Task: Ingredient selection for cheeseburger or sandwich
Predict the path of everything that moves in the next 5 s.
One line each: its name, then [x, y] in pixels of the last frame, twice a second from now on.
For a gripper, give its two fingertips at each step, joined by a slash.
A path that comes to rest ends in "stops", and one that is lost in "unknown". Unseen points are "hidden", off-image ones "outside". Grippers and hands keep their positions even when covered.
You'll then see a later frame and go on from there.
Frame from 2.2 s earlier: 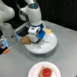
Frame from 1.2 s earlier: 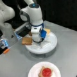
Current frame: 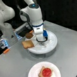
slice of toast bread: [28, 44] [29, 46] [30, 46] [31, 47] [31, 47] [32, 48] stops
brown burger patty: [29, 36] [28, 37] [28, 38] [27, 39] [27, 39] [27, 39] stops
yellow cheese slice: [42, 31] hidden hidden [37, 32] [37, 32] [36, 32] stops
gripper: [41, 43]/[40, 37] [43, 44]/[41, 38] [44, 43]/[40, 38] [44, 43]/[40, 38] stops

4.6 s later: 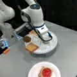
gripper: [44, 43]/[40, 38] [44, 42]/[40, 37] [44, 39]/[39, 35] [44, 39]/[39, 34] [43, 36]/[39, 31] [40, 36]/[40, 30] [36, 36]/[39, 30] [31, 37]/[37, 30] [27, 39]/[34, 31] [25, 41]/[32, 32] [23, 45]/[29, 35]

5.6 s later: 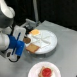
gripper: [22, 49]/[26, 38] [22, 52]/[24, 42] [23, 55]/[24, 45] [25, 54]/[25, 46] [26, 54]/[26, 46] [28, 53]/[27, 45] [29, 53]/[29, 44] [29, 52]/[29, 44] [29, 52]/[29, 44] [30, 52]/[29, 44] [30, 51]/[29, 45]

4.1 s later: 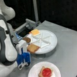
slice of toast bread: [33, 48] [33, 48] [33, 47] [33, 47] [32, 48] [31, 49] [36, 51] [43, 54] [49, 57] [49, 60] [46, 63]
gripper: [29, 52]/[29, 44] [30, 52]/[29, 44] [30, 51]/[29, 45] [30, 48]/[30, 47] [29, 49]/[29, 48] [27, 49]/[27, 48] [30, 53]/[31, 51] [39, 55]/[39, 53] [46, 57]/[46, 56] [46, 61]/[47, 59] [42, 64]/[43, 63]

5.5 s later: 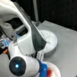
slice of toast bread: [44, 66] [44, 67] [44, 68] [45, 68] [45, 68] [45, 68] [46, 68] [46, 68] stops
red tomato slice: [47, 72] [47, 72] [47, 72] [47, 72] [47, 72] [47, 72] [47, 72] [48, 71] [49, 70] stops
gripper: [41, 68]/[41, 66] [40, 69]/[41, 67] [41, 69]/[42, 67] [42, 69]/[42, 67] [42, 69]/[42, 67] [42, 69]/[43, 67] [42, 69]/[43, 67] [42, 70]/[43, 67] [41, 75]/[43, 64] [40, 76]/[43, 63] [42, 70]/[45, 57]

